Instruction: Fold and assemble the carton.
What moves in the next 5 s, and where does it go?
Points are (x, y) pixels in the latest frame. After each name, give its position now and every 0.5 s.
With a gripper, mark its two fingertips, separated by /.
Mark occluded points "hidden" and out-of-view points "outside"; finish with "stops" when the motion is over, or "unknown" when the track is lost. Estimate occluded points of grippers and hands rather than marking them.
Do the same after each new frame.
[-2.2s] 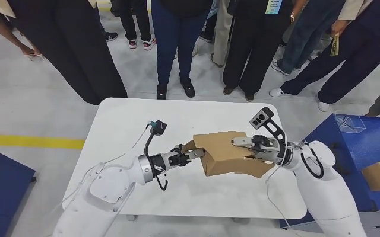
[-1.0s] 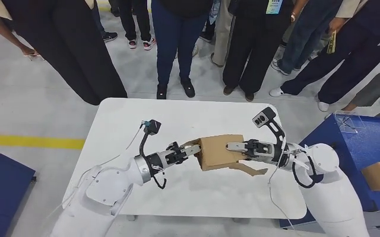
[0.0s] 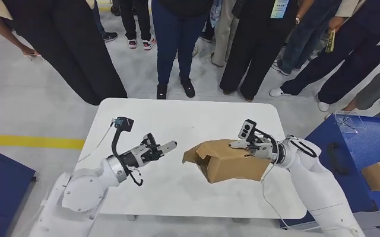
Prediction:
brown cardboard carton: (231, 161) (233, 161) (235, 161) (237, 162) (234, 153) (228, 146) (219, 153) (211, 161) (203, 158) stops
robot's left gripper: (156, 139)/(176, 144) (179, 149)/(198, 161) (192, 156)/(215, 170) (194, 151)/(218, 163) (174, 146)/(190, 154) stops
robot's right gripper: (228, 145)/(228, 145) (227, 146)/(227, 146) (228, 153)/(228, 153) (232, 149)/(231, 150) (232, 148)/(232, 148) (224, 132)/(224, 132) (231, 157)/(231, 157) (222, 162)/(222, 163) (223, 145)/(211, 153) (221, 123)/(221, 123) (223, 115)/(219, 131)

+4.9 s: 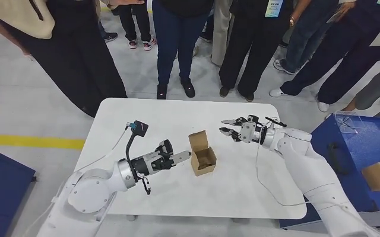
robot's left gripper: (174, 146)/(190, 154) (163, 154)/(190, 152) (165, 161)/(195, 158) (168, 160)/(197, 157) (169, 157)/(198, 154) (169, 158)/(198, 155) (152, 131)/(181, 125) (153, 124)/(182, 125) (166, 127)/(192, 134) (173, 129)/(198, 140) (177, 135)/(203, 148)
robot's right gripper: (221, 119)/(219, 127) (232, 116)/(238, 140) (221, 144)/(242, 152) (212, 153)/(236, 156) (211, 146)/(235, 151) (206, 154)/(231, 156) (204, 152)/(229, 155) (209, 169)/(233, 168) (208, 172)/(233, 170) (213, 164)/(238, 164) (216, 159)/(241, 160)

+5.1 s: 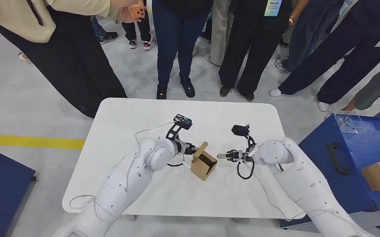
robot's left gripper: (177, 137)/(203, 150) (176, 142)/(202, 156) (179, 145)/(205, 161) (178, 145)/(205, 161) (179, 146)/(206, 161) (181, 147)/(207, 163) (182, 148)/(208, 163) (181, 151)/(207, 162) (181, 152)/(208, 162) stops
robot's right gripper: (217, 156)/(240, 158) (208, 159)/(232, 160) (217, 145)/(239, 150) (218, 164)/(239, 166) (215, 164)/(236, 166) (212, 168)/(233, 168) (213, 168)/(235, 167) (212, 167)/(234, 164) (211, 166)/(234, 163) stops

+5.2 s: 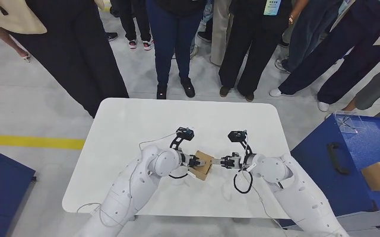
robot's left gripper: (180, 154)/(207, 163) (180, 145)/(207, 153) (180, 146)/(207, 154) (181, 146)/(208, 154) (181, 141)/(215, 161) (180, 141)/(214, 161) (184, 162)/(214, 181) (181, 155)/(211, 170) (185, 153)/(214, 171) (187, 154)/(213, 170) (188, 155)/(209, 167)
robot's right gripper: (210, 161)/(232, 159) (209, 162)/(232, 159) (208, 157)/(231, 157) (208, 150)/(230, 153) (227, 127)/(241, 143) stops

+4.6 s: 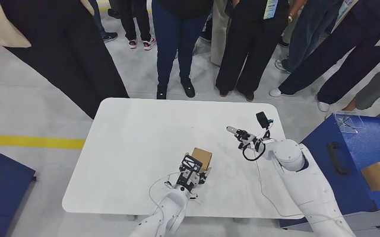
robot's left gripper: (187, 154)/(212, 169) (189, 155)/(209, 166) (189, 152)/(210, 162) (190, 162)/(200, 159) (173, 159)/(189, 154) (192, 145)/(214, 160) (205, 152)/(206, 152) (204, 151)/(204, 151) (204, 150)/(204, 150) (204, 147)/(204, 147) (151, 127)/(154, 127)
robot's right gripper: (227, 127)/(240, 143) (227, 127)/(240, 143) (234, 119)/(244, 138) stops

